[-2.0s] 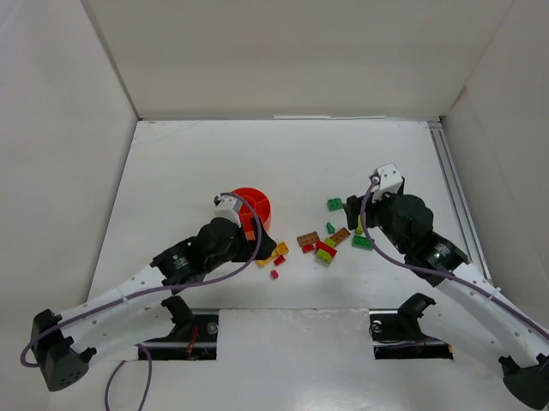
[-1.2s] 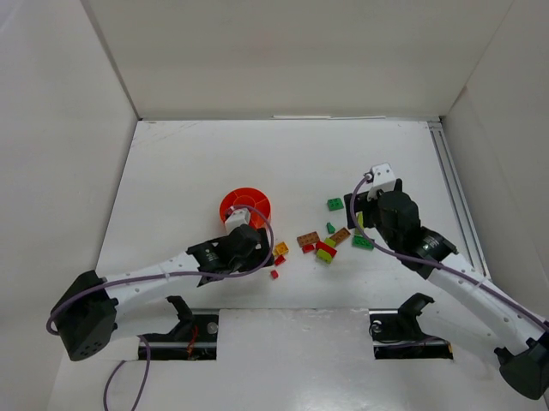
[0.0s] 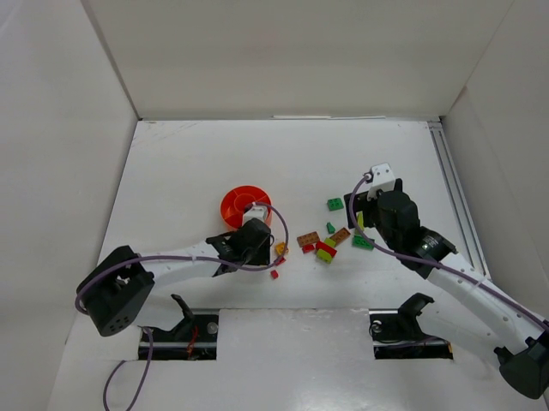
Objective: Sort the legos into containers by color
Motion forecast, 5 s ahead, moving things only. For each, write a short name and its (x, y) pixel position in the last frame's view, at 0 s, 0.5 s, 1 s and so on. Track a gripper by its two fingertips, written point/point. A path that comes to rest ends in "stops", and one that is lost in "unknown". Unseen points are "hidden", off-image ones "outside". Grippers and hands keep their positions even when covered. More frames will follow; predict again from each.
long orange-yellow lego: hidden (266, 216) hidden hidden hidden (229, 212) hidden (229, 212) stops
robot's left gripper: (258, 254)/(268, 255) (261, 229)/(271, 230) (220, 189)/(229, 186) (218, 187)/(227, 184) (224, 193)/(233, 190) (221, 196)/(236, 191) (246, 206)/(277, 206) (274, 251)/(302, 254) (273, 247)/(296, 247) (280, 248)/(291, 248) (279, 230)/(289, 230)
robot's right gripper: (348, 204)/(379, 195) (349, 204)/(380, 194) (347, 204)/(377, 193) (344, 207)/(373, 195) (343, 207)/(373, 196) (343, 207)/(373, 196) (341, 206)/(370, 194) (347, 212)/(378, 204) (354, 212)/(385, 206) stops

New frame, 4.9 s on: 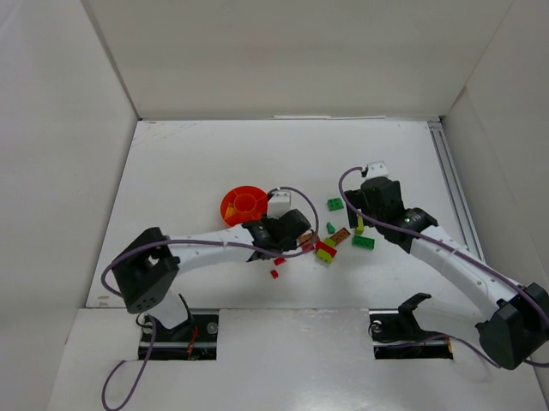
robot's left gripper: (279, 238)/(289, 238) (230, 185)/(240, 182) (225, 194)/(234, 191) (221, 199)/(236, 194) (217, 205)/(247, 197) (240, 230)/(269, 227) (229, 233)/(258, 226) (220, 227)/(250, 218) (214, 227)/(244, 217) (210, 230)/(240, 217) (198, 222)/(228, 207)
robot's right gripper: (355, 213)/(386, 207) (356, 211)/(387, 204) (356, 209)/(386, 202) (356, 210)/(387, 203) (347, 213)/(376, 205) (330, 205)/(355, 196) (328, 206)/(347, 199) (328, 206)/(344, 201) (330, 203)/(342, 199) (274, 184)/(284, 176) (247, 181)/(251, 177)

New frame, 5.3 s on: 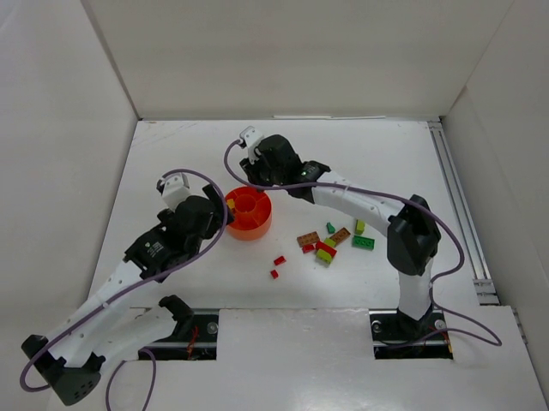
square green lego: hidden hidden (275, 149) (275, 149) (275, 149) (273, 149) (271, 150) (270, 153) (256, 165) (248, 180) (249, 187)
robot's left gripper: (196, 222)/(227, 207) (198, 217)/(229, 202) (191, 209)/(222, 195) (191, 209)/(222, 196) (191, 208)/(222, 194) (189, 209)/(220, 195) (186, 210)/(217, 195) (187, 207)/(219, 192) (187, 197)/(216, 181) stops
robot's right gripper: (250, 178)/(258, 172) (257, 150)/(279, 136) (264, 151)/(281, 138) (257, 147)/(274, 136) (259, 150)/(275, 143) (263, 151)/(275, 146) (267, 152)/(274, 150) (274, 150)/(281, 145) (254, 170)/(258, 161) (249, 184)/(252, 176) (250, 192)/(253, 185)

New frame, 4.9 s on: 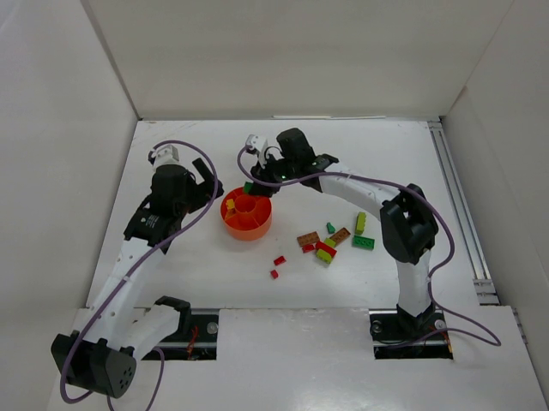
long green lego: (363, 242) (363, 242) (363, 242) (363, 242) (363, 242) (362, 242) (360, 242) (357, 241) hidden hidden (246, 187)
robot's left gripper: (191, 197)/(219, 183) (192, 198)/(220, 184) (222, 198)/(251, 192) (254, 215)/(283, 217) (254, 217)/(283, 219) (251, 219)/(280, 221) (248, 219)/(278, 221) (243, 216)/(274, 217) (227, 207)/(259, 204) (216, 212)/(249, 207) (215, 214)/(247, 208)
robot's right gripper: (250, 192)/(253, 185) (249, 194)/(254, 183) (291, 184)/(309, 165) (358, 225)/(385, 218) (352, 242)/(377, 234) (351, 248)/(375, 238) (350, 246)/(369, 238) (342, 234)/(361, 224) (263, 196)/(274, 182) (241, 198)/(249, 186) (241, 196)/(248, 184)

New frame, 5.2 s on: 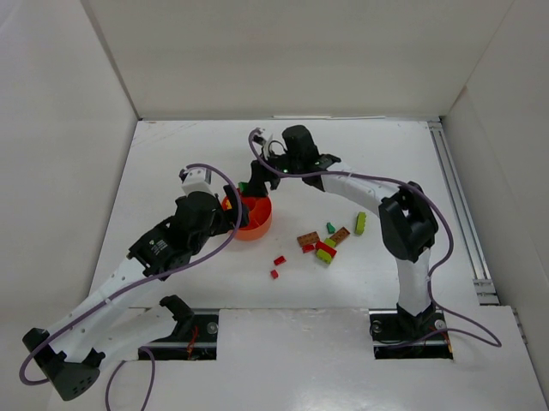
long green lego: (246, 187) hidden hidden hidden hidden (256, 198) stops
robot's left gripper: (215, 214)/(247, 208) (215, 214)/(247, 208) (216, 214)/(248, 207) (217, 214)/(249, 208) (243, 218)/(275, 219) (270, 245)/(293, 253) (274, 252)/(294, 262) (276, 256)/(293, 264) (276, 255)/(292, 263) (275, 251)/(294, 260) (276, 246)/(295, 255)
robot's right gripper: (242, 194)/(249, 182) (245, 196)/(252, 185) (246, 200)/(254, 186) (248, 199)/(256, 185) (306, 164)/(327, 148) (355, 197)/(382, 189) (365, 196)/(393, 190) (360, 206)/(387, 197) (327, 226)/(349, 212) (320, 225)/(340, 215) (322, 222)/(339, 217)

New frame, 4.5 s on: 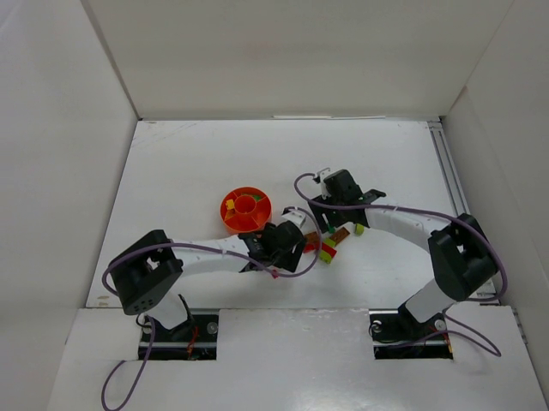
robot's left gripper: (275, 251)/(294, 260) (276, 246)/(295, 255) (274, 244)/(294, 252) (274, 238)/(294, 246) (255, 235)/(279, 240) (221, 226)/(253, 221) (219, 229)/(252, 224) (232, 228)/(265, 228) (264, 238)/(291, 247) (276, 260)/(290, 268) (277, 257)/(291, 265)
robot's right gripper: (320, 225)/(340, 215) (322, 222)/(339, 217) (329, 224)/(334, 223) (325, 207)/(328, 206) (278, 183)/(281, 181) (254, 188)/(256, 185) (249, 193)/(255, 186) (267, 189)/(276, 180) (336, 206)/(357, 197) (353, 205)/(377, 198) (360, 208)/(385, 202)

